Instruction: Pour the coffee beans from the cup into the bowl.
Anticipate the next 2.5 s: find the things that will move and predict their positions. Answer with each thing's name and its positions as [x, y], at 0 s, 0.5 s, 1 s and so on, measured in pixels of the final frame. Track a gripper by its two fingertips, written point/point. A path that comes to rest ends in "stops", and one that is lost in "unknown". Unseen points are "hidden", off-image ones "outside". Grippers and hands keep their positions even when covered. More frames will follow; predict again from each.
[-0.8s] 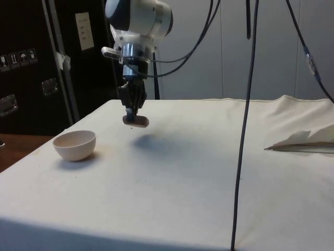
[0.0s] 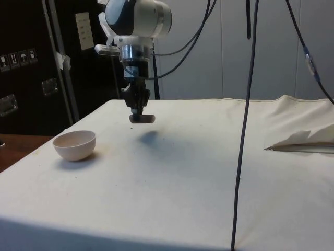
small brown cup: [142, 119] [144, 118] [145, 118] [146, 121] [147, 125] [147, 129]
robot gripper: [136, 120]/[139, 117] [137, 119]/[140, 117] [138, 121]/[142, 118] [140, 124]/[144, 121] [139, 130]/[145, 126] [135, 132]/[147, 126]

